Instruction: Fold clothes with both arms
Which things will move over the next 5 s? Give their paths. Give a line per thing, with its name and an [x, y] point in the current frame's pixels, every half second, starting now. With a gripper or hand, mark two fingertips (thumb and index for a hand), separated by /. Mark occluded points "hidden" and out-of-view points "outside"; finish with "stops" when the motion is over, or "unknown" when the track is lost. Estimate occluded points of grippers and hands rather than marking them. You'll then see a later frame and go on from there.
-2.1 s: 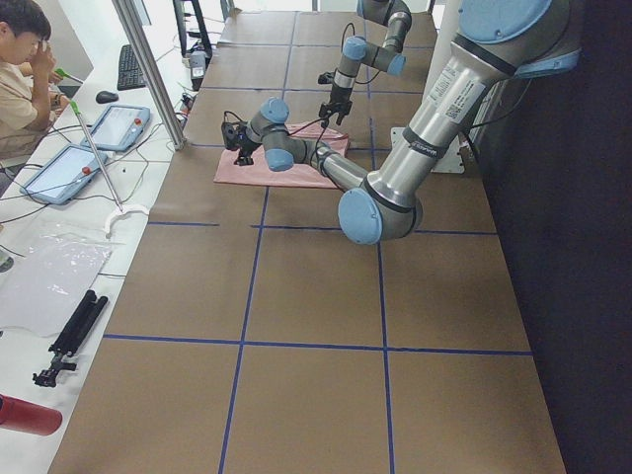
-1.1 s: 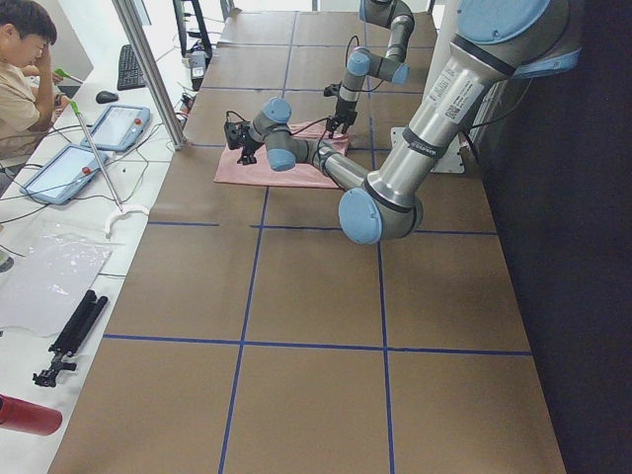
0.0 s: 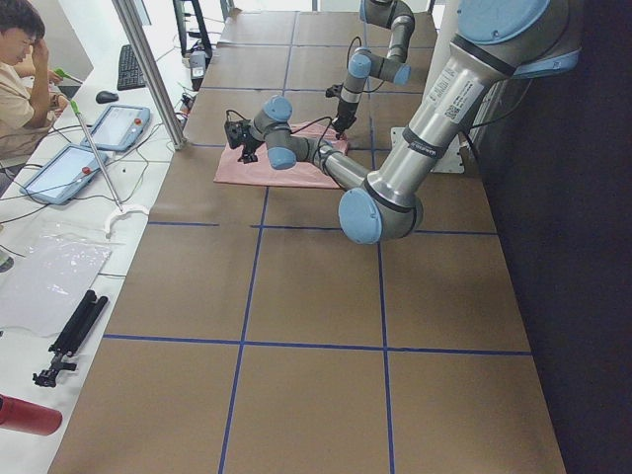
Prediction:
pink shirt: [283, 156] [284, 156] [286, 155] [288, 154] [289, 154] [290, 153] [290, 153] [290, 153] [293, 152] stops
metal rod with green handle: [67, 76] [67, 76] [67, 76] [67, 76] [67, 76] [67, 76] [62, 64] [58, 53] [59, 50] [60, 48] [61, 45]
human hand on the left: [36, 45]/[41, 39] [43, 56]/[49, 50] [57, 77]/[64, 76] [59, 83]/[67, 83] [62, 89]/[70, 91] [65, 95]/[72, 98] [61, 99]/[68, 102] [56, 102]/[65, 107] stops
human hand on the right: [54, 72]/[59, 78] [56, 72]/[61, 78] [58, 72]/[65, 78] [57, 72]/[64, 78] [56, 72]/[62, 78] [54, 72]/[61, 78] [42, 58]/[48, 64] [30, 44]/[35, 51] [31, 45]/[37, 51] [35, 49]/[42, 55] [37, 53]/[45, 59]
robot's left gripper: [240, 161]/[237, 148] [243, 159]/[239, 145] [256, 154]/[252, 141] [296, 160]/[292, 147] [327, 173]/[321, 161] [340, 179]/[333, 168] [353, 186]/[346, 175] [353, 185]/[349, 178] [352, 181]/[352, 181] [356, 170]/[356, 170] [364, 158]/[364, 158]
robot's right gripper: [339, 139]/[339, 139] [339, 139]/[340, 139] [341, 134]/[342, 134] [344, 134]/[344, 133] [344, 132]/[345, 132] [344, 131]/[345, 131] [344, 131]/[345, 131] [345, 131]/[345, 131] [345, 131]/[345, 131] [346, 126]/[347, 126] [355, 111]/[355, 111]

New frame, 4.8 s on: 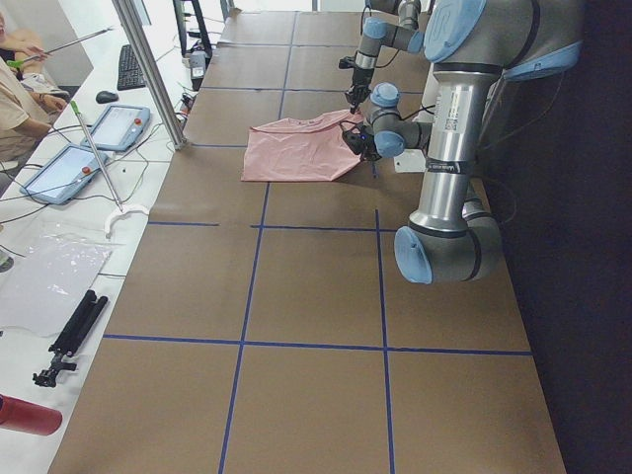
pink shirt: [299, 150] [294, 150] [290, 150] [286, 150] [283, 149] [276, 142] stops
metal rod with green handle: [61, 47] [60, 39] [60, 31] [62, 34] [68, 49] [66, 58] [67, 57] [70, 50] [69, 42] [68, 34] [66, 25]
human hand on the left: [56, 100]/[66, 105] [54, 101]/[63, 107] [51, 102]/[61, 109] [55, 99]/[65, 104] [66, 92]/[75, 94] [59, 92]/[69, 99] stops
robot's left gripper: [362, 160]/[362, 160] [360, 149]/[360, 149] [307, 144]/[307, 144] [272, 156]/[272, 156] [263, 160]/[263, 160] [243, 182]/[241, 175] [245, 173]/[243, 160] [259, 171]/[259, 160] [247, 222]/[253, 210] [228, 279]/[239, 266] [268, 315]/[279, 295]
robot's right gripper: [352, 115]/[353, 115] [351, 106]/[351, 106] [310, 101]/[310, 101] [276, 109]/[276, 108] [267, 116]/[268, 116] [248, 120]/[251, 118] [240, 104]/[251, 99] [258, 83]/[269, 78] [275, 46]/[279, 40] [290, 11]/[290, 3] [315, 10]/[313, 1]

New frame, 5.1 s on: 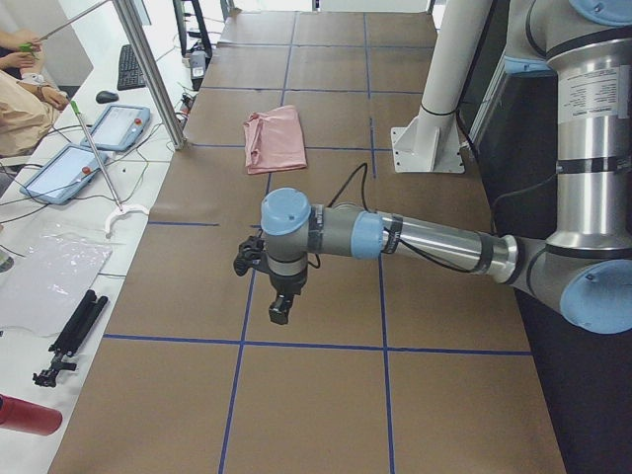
metal rod with green handle: [65, 24] [71, 40] [70, 42] [69, 43] [70, 43] [71, 43] [70, 43] [72, 41] stops
human hand on the left: [58, 96]/[67, 104] [58, 96]/[67, 104] [58, 96]/[67, 104] [57, 95]/[66, 102] [54, 90]/[64, 95] [51, 87]/[61, 91] [49, 89]/[59, 93] stops
robot's left gripper: [284, 320]/[295, 296] [311, 316]/[323, 284] [311, 315]/[323, 282] [302, 315]/[315, 283] [293, 320]/[306, 287] [306, 340]/[316, 306] [296, 343]/[307, 308] [298, 343]/[309, 309] [299, 335]/[311, 301] [301, 321]/[314, 288] [309, 312]/[321, 279]
robot's right gripper: [317, 10]/[315, 1] [320, 11]/[318, 3] [323, 11]/[320, 2] [328, 17]/[325, 8] [330, 18]/[326, 10] [328, 18]/[324, 11] stops

